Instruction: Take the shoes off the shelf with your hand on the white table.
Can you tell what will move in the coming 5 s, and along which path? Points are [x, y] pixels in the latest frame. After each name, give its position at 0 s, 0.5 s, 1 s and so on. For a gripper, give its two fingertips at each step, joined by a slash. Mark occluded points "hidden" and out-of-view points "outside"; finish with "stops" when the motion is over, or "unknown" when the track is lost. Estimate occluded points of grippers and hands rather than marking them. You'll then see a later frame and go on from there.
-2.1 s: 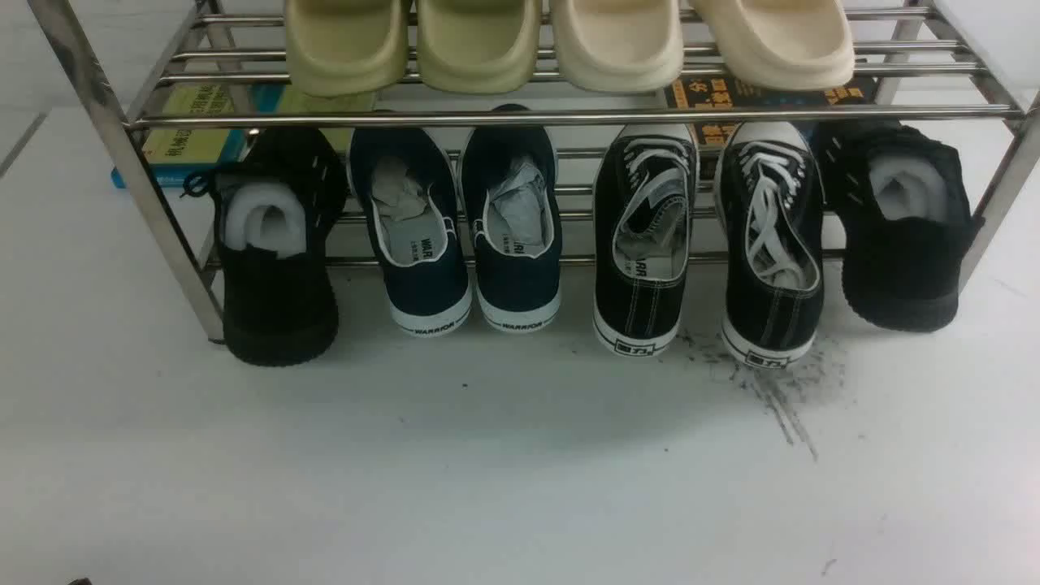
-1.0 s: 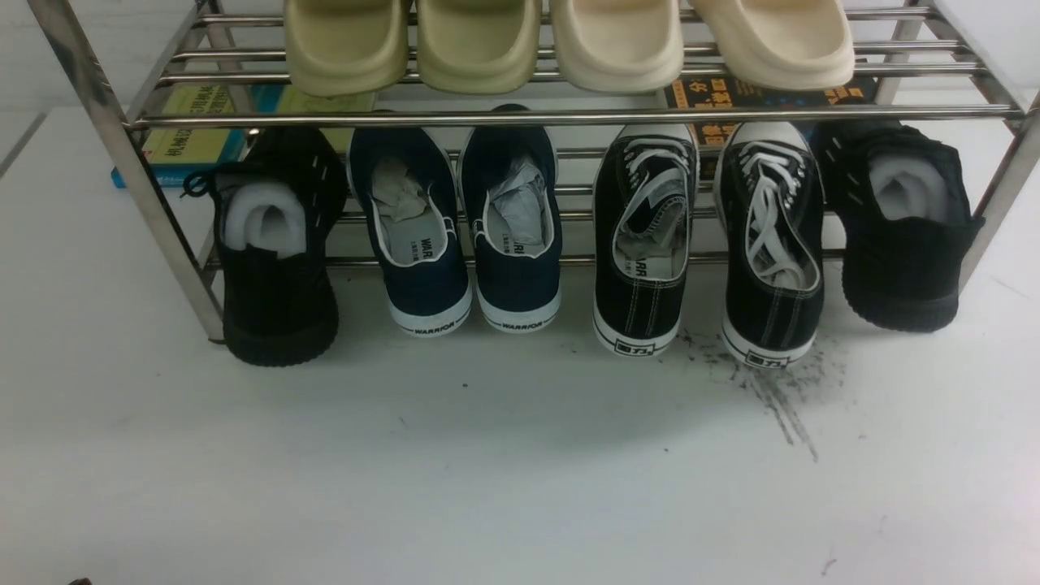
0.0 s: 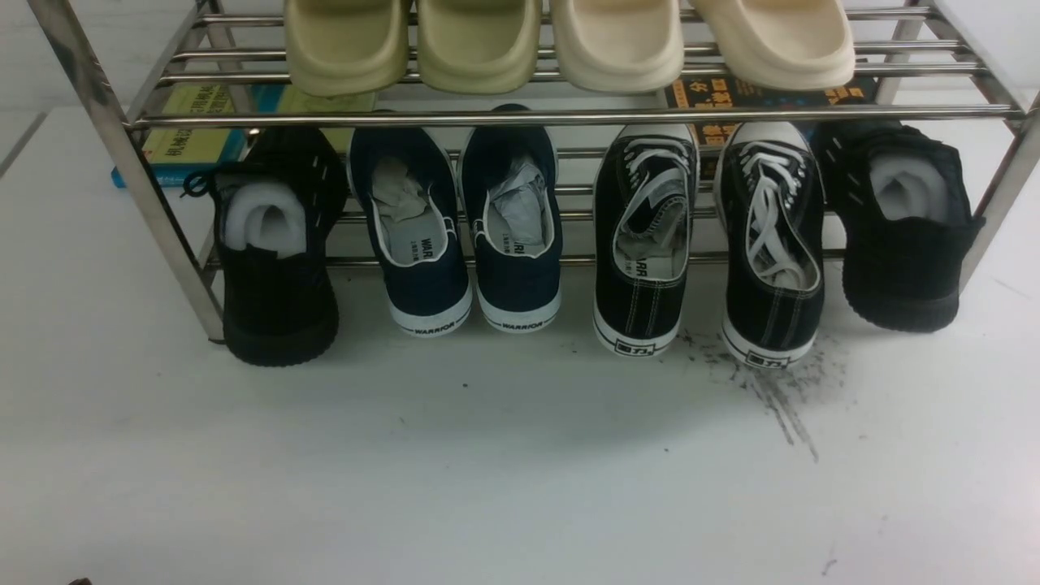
black canvas sneaker with white laces: [645, 237] [645, 237] [645, 237] [645, 237] [645, 237] [649, 246] [669, 287] [689, 328] [620, 524] [591, 492] [572, 483]
robot's right gripper: outside outside [943, 497]/[945, 497] [706, 333]/[724, 328] [599, 252]/[654, 241] [601, 271]/[638, 263] [658, 258]/[660, 257] [659, 342]/[662, 341] outside [575, 509]/[581, 507] outside

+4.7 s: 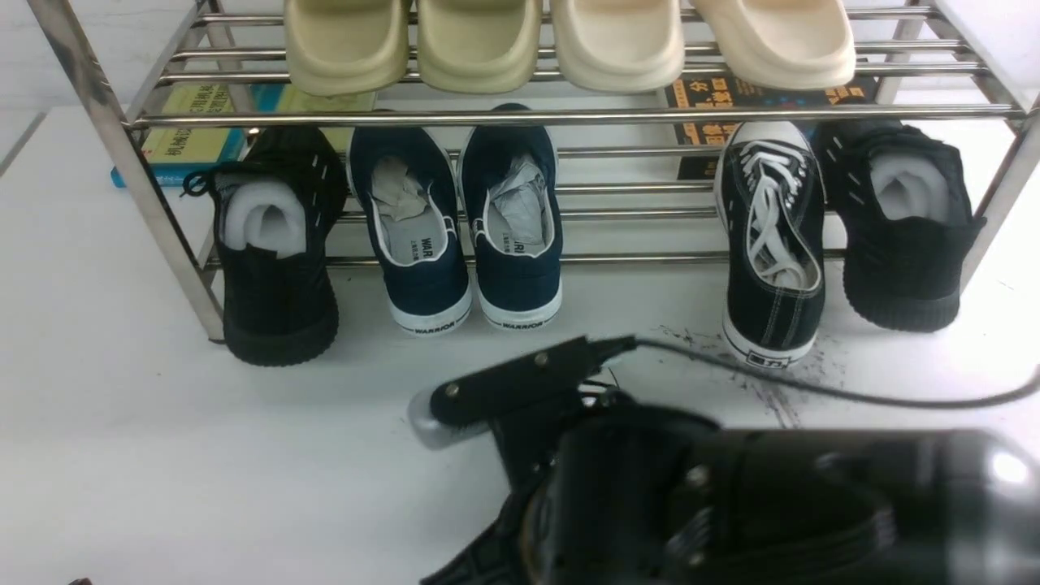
black canvas sneaker with white laces: [770, 242] [770, 242] [770, 242] [770, 242] [770, 242] [772, 245] [815, 254] [825, 317] [824, 354] [878, 278] [876, 223]
robot's right gripper: [544, 542]/[550, 540] [517, 583]/[537, 575] [544, 477]/[610, 436] [770, 242]/[781, 238] [752, 229]/[784, 225] [706, 299]/[753, 292] [780, 319]/[784, 319] [778, 394]/[783, 392] [803, 443]/[809, 442] [879, 350]/[885, 349] [881, 263]/[887, 262]

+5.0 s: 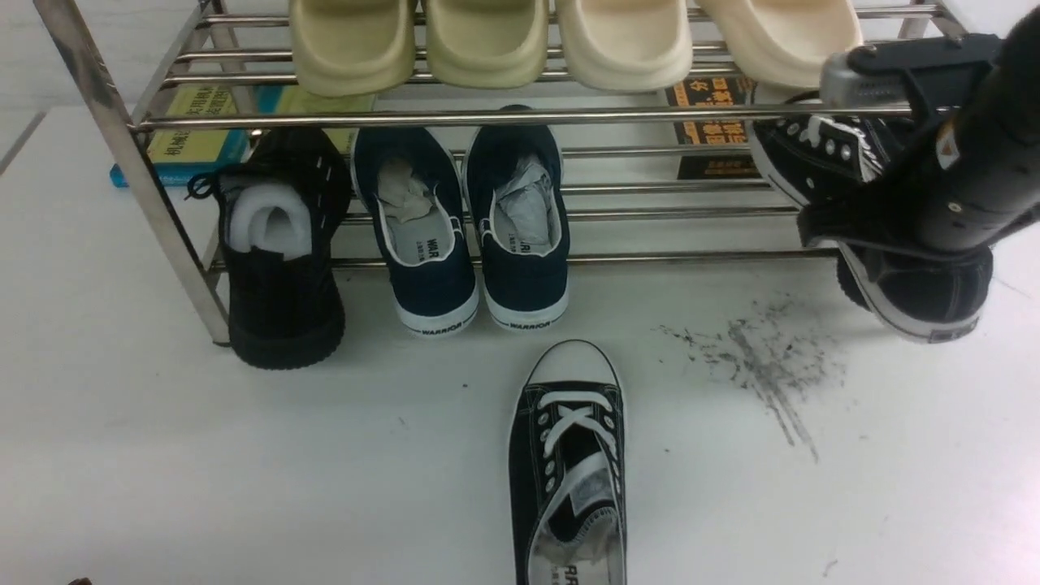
black canvas sneaker with white laces: [876, 219] [867, 215] [832, 264] [785, 376] [740, 525] stops
robot's right gripper: [876, 260]/[882, 260] [860, 250]/[867, 250] [825, 290]/[833, 289] [758, 349]/[768, 346] [756, 524]/[767, 519] [806, 567]/[819, 561] outside outside outside outside outside

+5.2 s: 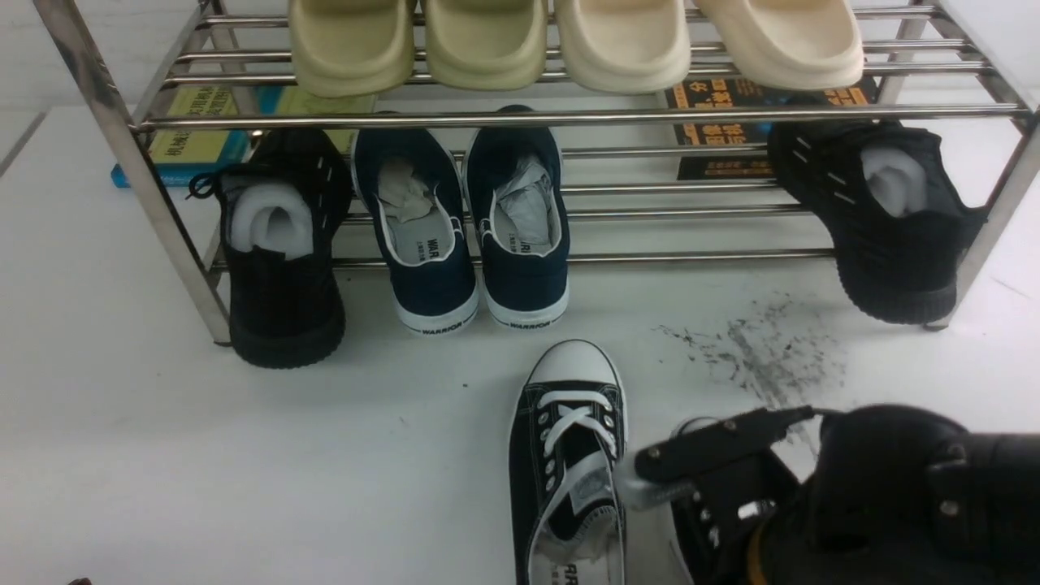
black canvas sneaker with white laces: [739, 517] [707, 462] [700, 456] stops
robot's right gripper: outside [693, 498]/[699, 496] [677, 480]/[683, 480] [660, 468]/[669, 469] [656, 449]/[680, 450] [704, 452]/[707, 452] [699, 439]/[702, 439] [682, 458]/[687, 458] [673, 459]/[682, 459] [647, 416]/[731, 419] [1027, 464]/outside

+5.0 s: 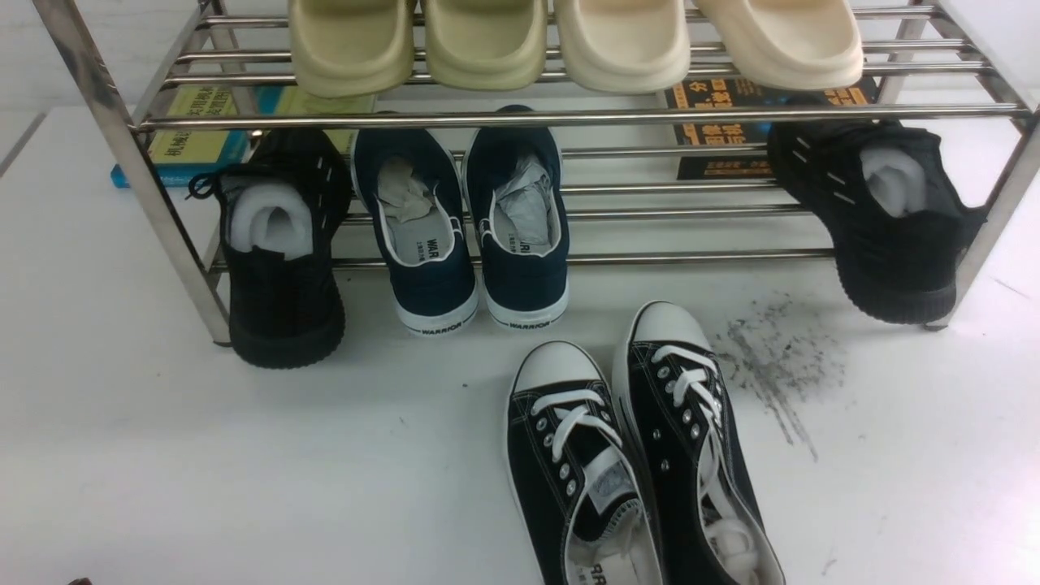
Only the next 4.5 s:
robot's right gripper: outside outside [990, 551]/[990, 551] [984, 563]/[985, 562] outside outside outside stops

